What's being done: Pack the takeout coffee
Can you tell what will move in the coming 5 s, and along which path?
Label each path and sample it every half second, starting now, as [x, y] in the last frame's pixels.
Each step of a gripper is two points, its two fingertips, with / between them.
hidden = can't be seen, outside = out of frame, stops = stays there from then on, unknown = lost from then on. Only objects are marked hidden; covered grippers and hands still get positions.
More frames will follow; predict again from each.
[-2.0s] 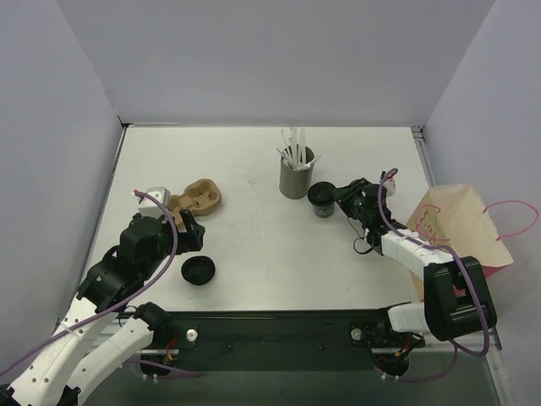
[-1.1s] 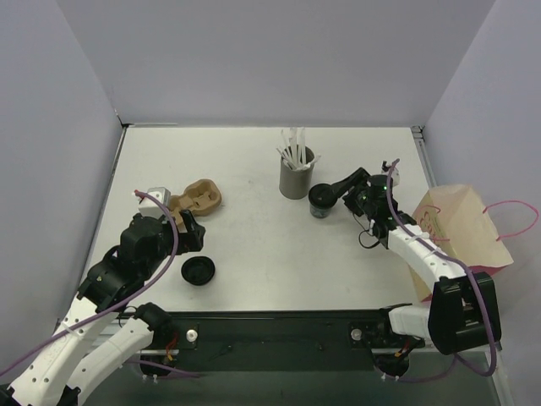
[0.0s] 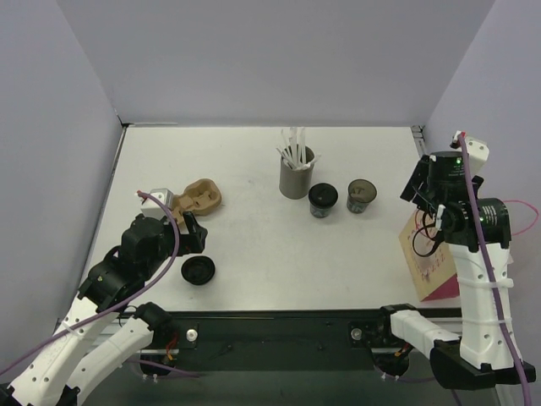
paper bag with pink handles: [455, 240] [455, 240] [449, 242] [433, 243] [392, 249] [348, 250] [301, 239] [296, 240] [291, 241] stops
robot's left gripper: [176, 231]/[206, 230] [177, 231]/[206, 231] [179, 232]/[209, 232] [181, 232]/[210, 232] [182, 232]/[211, 233] [158, 235]/[190, 229] [134, 241]/[166, 227] [136, 240]/[168, 227] [140, 240]/[172, 228] [160, 213]/[193, 205] [165, 205]/[190, 198]
robot's right gripper: [415, 191]/[439, 202] [424, 192]/[445, 200] [421, 202]/[425, 203] [409, 209]/[409, 209] [374, 229]/[374, 229] [304, 242]/[304, 242] [262, 240]/[262, 240] [259, 245]/[259, 245] [254, 249]/[255, 233] [268, 218]/[288, 194] [308, 225]/[340, 208]

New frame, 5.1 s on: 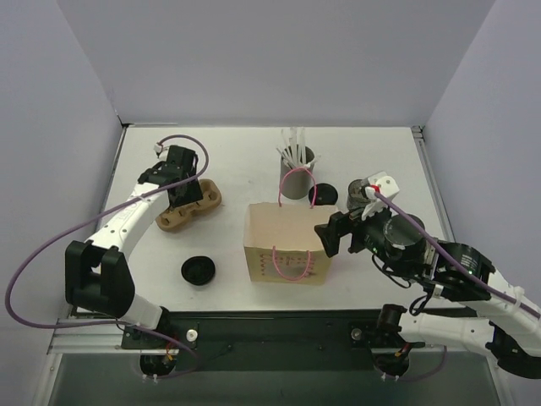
brown cardboard cup carrier: [188, 205] [188, 205] [188, 204] [188, 202] [188, 203] [188, 203] [188, 203] [187, 197] [186, 182] [224, 179] [260, 186]
robot's left gripper: [169, 205]/[193, 198] [175, 204]/[196, 197] [178, 202]/[195, 197] [179, 198]/[192, 195] [177, 196]/[194, 193] [178, 198]/[195, 195] [180, 200]/[193, 197] [179, 196]/[192, 194] [177, 180]/[190, 177] [212, 160]/[226, 159] [255, 187]/[266, 186]
robot's right gripper: [315, 226]/[347, 210] [314, 230]/[346, 214] [310, 231]/[342, 215] [308, 232]/[340, 216] [311, 232]/[343, 216] [312, 232]/[343, 216] [312, 232]/[343, 216] [312, 233]/[343, 216] [312, 231]/[343, 217] [325, 217]/[357, 212] [334, 216]/[366, 214]

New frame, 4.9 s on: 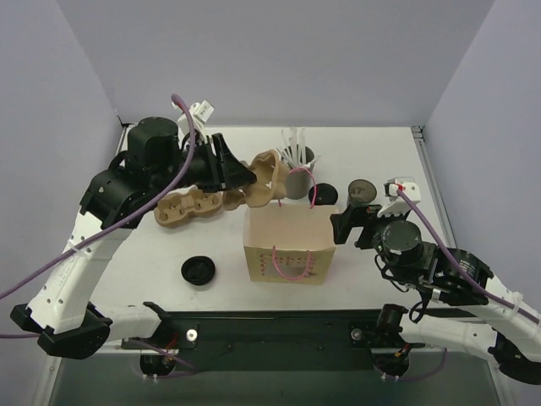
paper bag with pink handles: [289, 242] [288, 242] [282, 244] [269, 251] [261, 246] [255, 241] [252, 239] stops
brown cardboard cup carrier: [257, 182] [268, 197] [273, 209] [262, 213] [259, 227] [255, 229] [253, 241] [254, 249] stops
robot's left gripper: [244, 177]/[255, 176] [266, 203]/[276, 202] [264, 204]/[275, 203] [253, 206]/[267, 206] [251, 224]/[266, 225] [246, 223]/[261, 225] [243, 220]/[250, 221] [246, 219]/[256, 221] [224, 200]/[243, 201] [204, 213]/[224, 214] [215, 188]/[235, 186]
robot's right gripper: [332, 215]/[364, 213] [334, 219]/[365, 217] [331, 221]/[346, 220] [332, 222]/[349, 222] [336, 214]/[353, 212] [321, 221]/[337, 218] [310, 221]/[324, 218] [311, 223]/[325, 220] [302, 220]/[318, 217] [290, 207]/[299, 207] [295, 201]/[295, 201]

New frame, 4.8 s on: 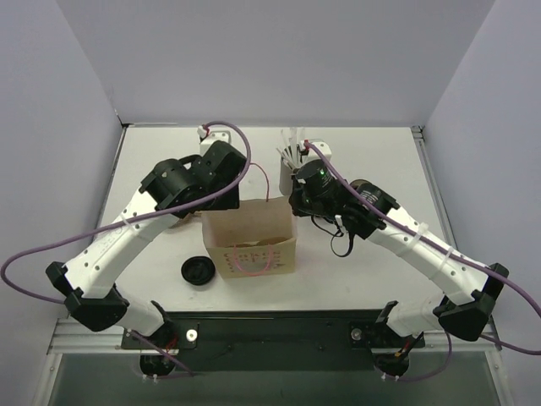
paper bag with pink handles: [251, 237] [254, 237] [255, 233] [257, 238] [261, 243] [260, 253] [255, 260] [265, 247] stops
brown cardboard cup carrier: [254, 248] [256, 249] [257, 245] [258, 239] [262, 243] [263, 249] [262, 256] stops
robot's left gripper: [213, 199]/[232, 199] [202, 200]/[223, 197] [204, 218]/[205, 218] [213, 223]/[213, 223] [224, 243]/[224, 243] [221, 248]/[221, 248] [216, 259]/[216, 259] [227, 236]/[227, 236] [222, 232]/[235, 234] [202, 212]/[226, 216] [191, 206]/[216, 208]
robot's right gripper: [292, 200]/[292, 200] [298, 205]/[298, 205] [296, 203]/[296, 203] [301, 212]/[303, 212] [312, 222]/[327, 213] [319, 224]/[336, 218] [327, 234]/[345, 230] [324, 222]/[342, 220] [329, 205]/[348, 209] [304, 229]/[320, 239] [287, 235]/[300, 246]

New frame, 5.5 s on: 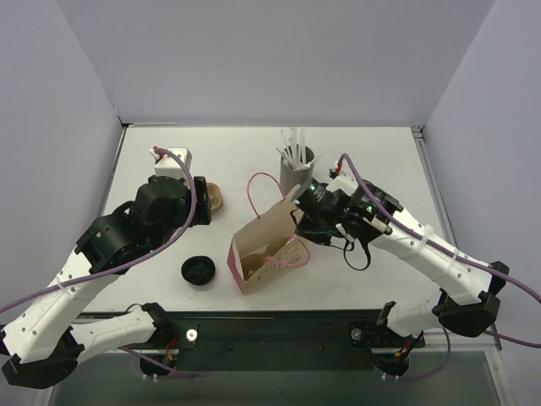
paper bag with pink handles: [270, 244] [260, 243] [259, 242] [241, 252] [241, 252] [242, 252] [248, 244] [252, 230] [256, 231] stops
brown cardboard cup carrier: [269, 257] [254, 252] [258, 250] [242, 262] [242, 262] [242, 262] [249, 255] [261, 236] stops
robot's left gripper: [184, 200]/[210, 201] [183, 187]/[209, 186] [189, 190]/[213, 188] [171, 194]/[196, 190] [175, 199]/[200, 196] [177, 200]/[202, 198] [180, 199]/[205, 197] [207, 192]/[229, 196] [219, 198]/[224, 199] [216, 197]/[236, 203] [210, 202]/[227, 207]
robot's right gripper: [299, 232]/[299, 232] [275, 209]/[275, 209] [269, 213]/[269, 213] [275, 191]/[296, 188] [289, 230]/[309, 234] [269, 242]/[282, 243] [283, 242]/[283, 242] [287, 220]/[287, 220] [287, 216]/[287, 216] [293, 211]/[293, 211] [294, 213]/[294, 213]

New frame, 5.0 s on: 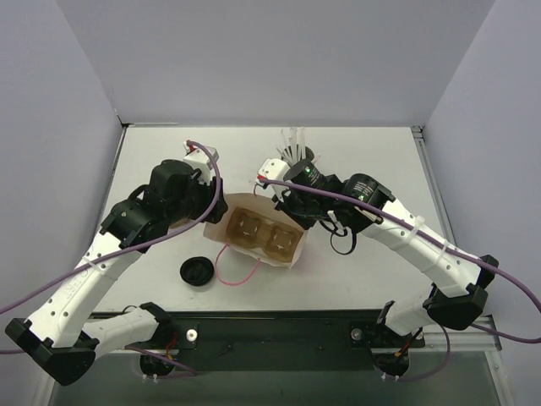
coffee cup with black lid: hidden hidden hidden [322, 200] [322, 200] [322, 200] [322, 200] [322, 200] [322, 200] [325, 189] [317, 168]
robot's left gripper: [210, 202]/[227, 207] [209, 209]/[225, 214] [224, 211]/[224, 211] [220, 217]/[220, 217] [219, 220]/[219, 220] [220, 228]/[220, 228] [220, 231]/[220, 231] [220, 231]/[220, 231] [219, 231]/[219, 231] [219, 228]/[219, 228] [221, 217]/[221, 217]
robot's right gripper: [294, 213]/[294, 213] [293, 215]/[293, 215] [283, 224]/[295, 207] [308, 174]/[333, 161] [331, 177]/[353, 177] [319, 190]/[342, 188] [313, 196]/[334, 189] [314, 195]/[335, 189] [314, 195]/[333, 190] [319, 191]/[339, 184] [315, 174]/[338, 156]

